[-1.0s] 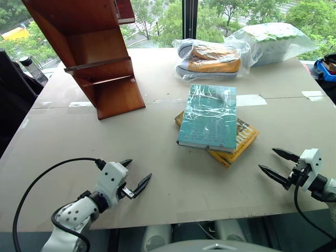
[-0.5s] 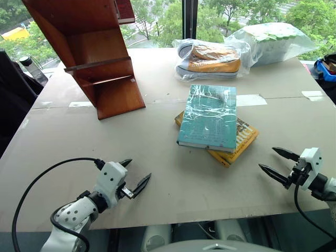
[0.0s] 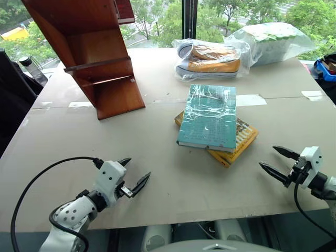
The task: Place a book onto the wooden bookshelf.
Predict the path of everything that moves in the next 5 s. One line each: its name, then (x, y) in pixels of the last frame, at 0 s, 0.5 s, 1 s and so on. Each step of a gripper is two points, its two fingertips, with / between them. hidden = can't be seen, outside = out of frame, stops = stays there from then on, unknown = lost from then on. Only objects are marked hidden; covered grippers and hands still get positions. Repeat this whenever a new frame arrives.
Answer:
teal plastic-wrapped book: (208, 117) (208, 117) (208, 116) (205, 116) (203, 117) (200, 118) (198, 119) (200, 104) (202, 88) (203, 51) (174, 26)
left gripper: (131, 158)/(151, 172) (133, 132)/(150, 149) (124, 128)/(139, 149) (118, 124)/(131, 150) (135, 129)/(142, 147) (151, 134)/(152, 144) (170, 141)/(166, 144) (176, 131)/(172, 134) (182, 120)/(178, 123) (176, 89)/(173, 94) (135, 37)/(134, 48)
right gripper: (272, 146)/(259, 163) (266, 106)/(251, 117) (244, 98)/(233, 108) (223, 93)/(215, 102) (239, 102)/(231, 115) (255, 110)/(247, 128) (271, 118)/(261, 141) (274, 117)/(264, 141) (277, 116)/(266, 141) (277, 102)/(268, 126) (266, 71)/(263, 91)

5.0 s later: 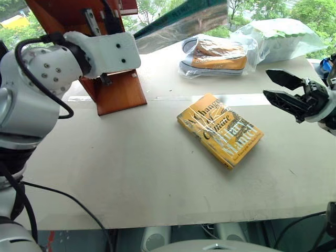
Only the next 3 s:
teal plastic-wrapped book: (174, 26) (159, 19) (122, 35) (108, 49) (105, 51) (106, 53) (104, 56)
left gripper: (135, 37)/(134, 48) (124, 20)/(123, 33) (96, 31)/(96, 43) (86, 46)/(86, 57) (77, 45)/(87, 62) (94, 81)/(115, 100) (139, 143)/(159, 154)
right gripper: (266, 71)/(263, 91) (265, 61)/(264, 81) (264, 58)/(262, 79) (265, 59)/(262, 80) (266, 59)/(262, 80) (268, 93)/(259, 111) (265, 128)/(252, 144)

